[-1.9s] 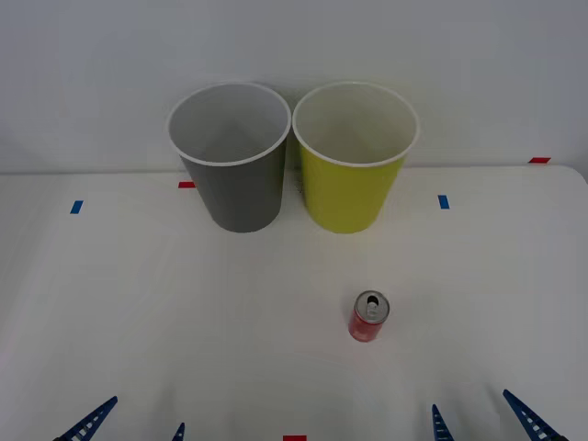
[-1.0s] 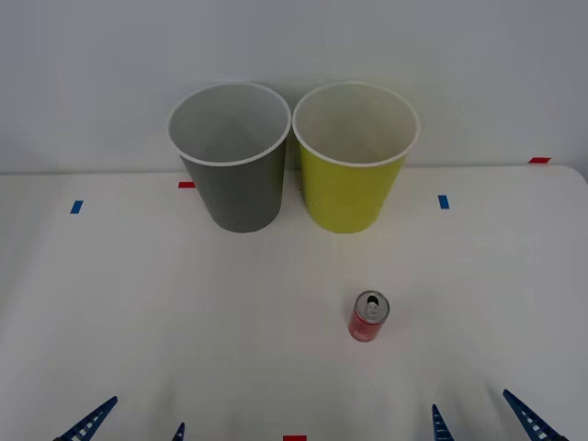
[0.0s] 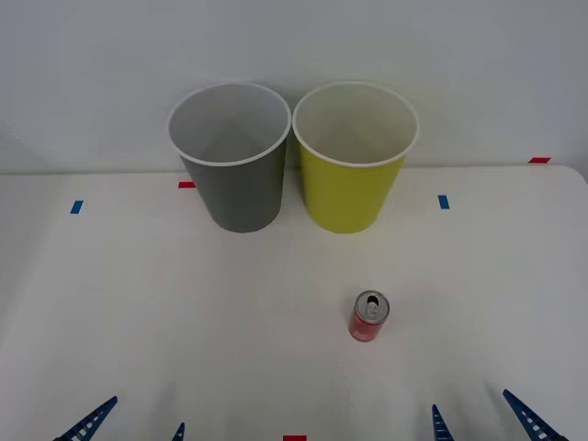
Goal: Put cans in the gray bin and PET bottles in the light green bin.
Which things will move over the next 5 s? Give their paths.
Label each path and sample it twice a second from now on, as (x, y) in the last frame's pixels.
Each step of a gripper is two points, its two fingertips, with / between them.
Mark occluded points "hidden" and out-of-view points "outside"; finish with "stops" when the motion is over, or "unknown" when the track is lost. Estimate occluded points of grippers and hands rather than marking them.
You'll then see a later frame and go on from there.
robot's right gripper: (437, 407)/(503, 393) (437, 407)/(503, 393) (437, 407)/(503, 393) (437, 407)/(503, 393) (432, 417)/(500, 402) (414, 401)/(480, 383) (386, 361)/(447, 341) (364, 341)/(422, 318) (348, 327)/(404, 304) (338, 317)/(393, 294) (338, 313)/(392, 291)

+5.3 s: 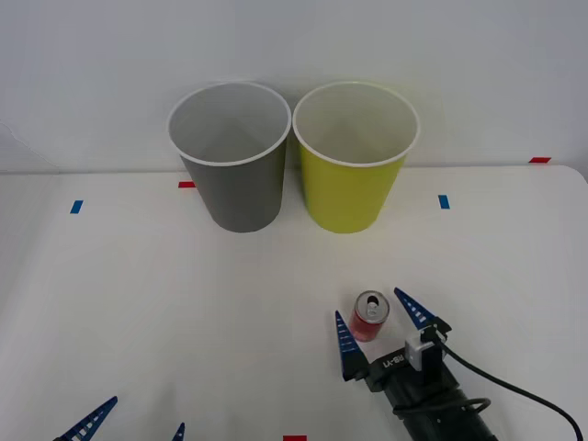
red soda can: (369, 316) (370, 308) (370, 300) (367, 283) (348, 230) (330, 178) (290, 118) (252, 73) (236, 62) (229, 65) (223, 66)
robot's right gripper: (339, 312)/(392, 291) (358, 300)/(370, 296) (356, 293)/(360, 292) (361, 265)/(365, 264) (357, 218)/(361, 216) (315, 159)/(319, 157) (272, 98)/(276, 96) (228, 42)/(232, 42) (214, 40)/(219, 39) (211, 47)/(215, 46) (203, 48)/(207, 47)

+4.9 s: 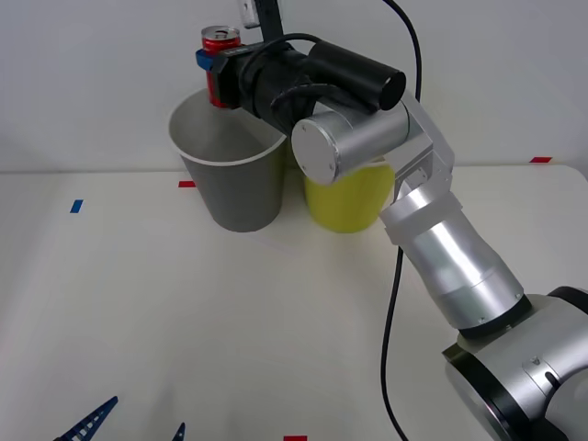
robot's right gripper: (205, 47)/(209, 46) (201, 43)/(205, 42) (195, 41)/(210, 37) (166, 51)/(229, 34) (159, 19)/outside (260, 49)/(324, 22) (362, 92)/(433, 66) (432, 185)/(504, 168) (456, 248)/(529, 242) (451, 269)/(520, 265) (459, 337)/(527, 330)

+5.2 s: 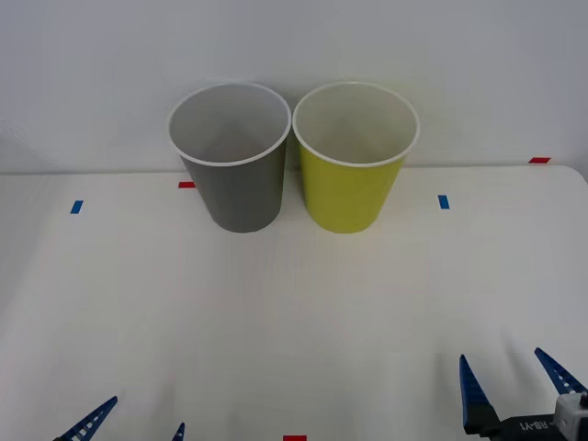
robot's right gripper: (465, 355)/(533, 348) (471, 405)/(544, 398) (467, 424)/(538, 418) stops

